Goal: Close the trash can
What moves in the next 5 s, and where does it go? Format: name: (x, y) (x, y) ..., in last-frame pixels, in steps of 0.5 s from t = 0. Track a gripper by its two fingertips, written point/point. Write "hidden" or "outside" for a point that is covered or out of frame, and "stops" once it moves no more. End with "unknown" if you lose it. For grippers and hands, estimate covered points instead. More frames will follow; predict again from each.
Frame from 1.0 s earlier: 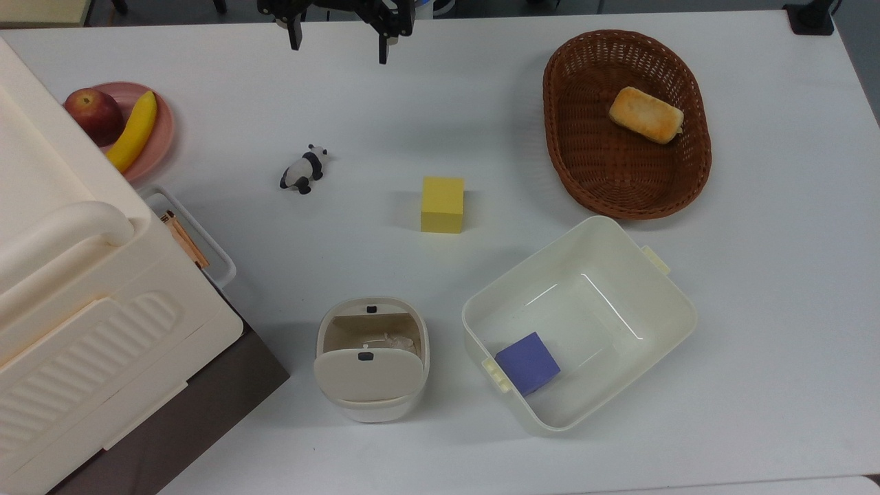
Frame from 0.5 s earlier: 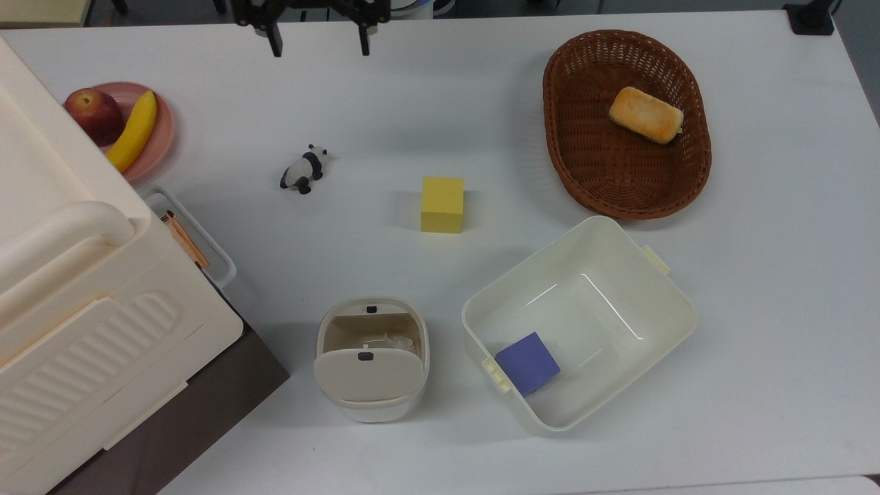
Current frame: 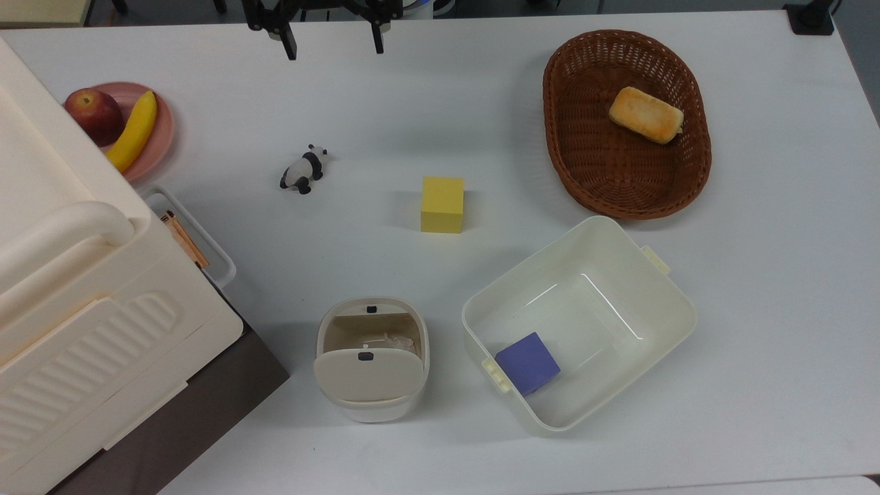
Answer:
gripper: (298, 56)/(378, 50) (319, 94)/(356, 92) (344, 113)/(345, 113) (318, 213)/(319, 213) (367, 267)/(368, 267) (362, 305)/(363, 305) (346, 338)/(347, 338) (348, 346)/(348, 346) (349, 352)/(350, 352) (351, 360)/(352, 360) (343, 360)/(344, 360)

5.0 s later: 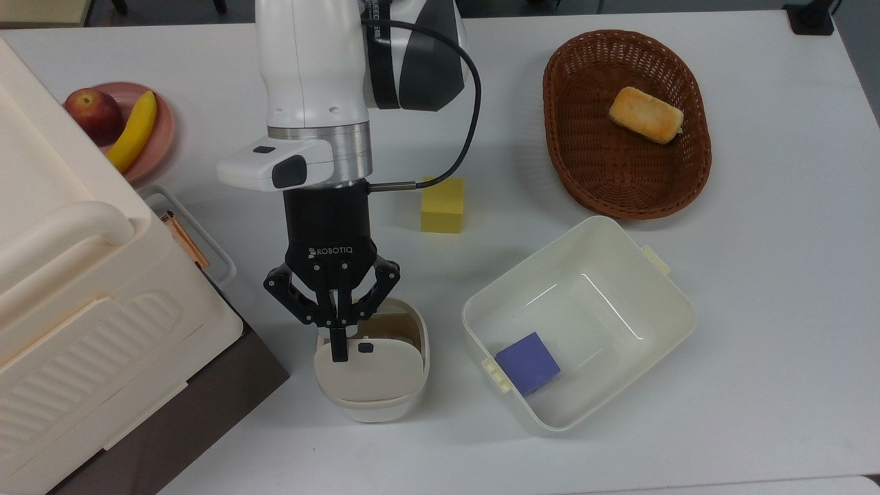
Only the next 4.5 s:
white trash can lid: (369, 370) (369, 362) (370, 354) stops
gripper: (342, 360)/(342, 360) (349, 352)/(350, 352) (362, 334)/(363, 333) (367, 328)/(368, 328) (375, 323)/(376, 323) (376, 323)/(376, 323) (357, 264)/(358, 264) (360, 129)/(409, 122) outside outside

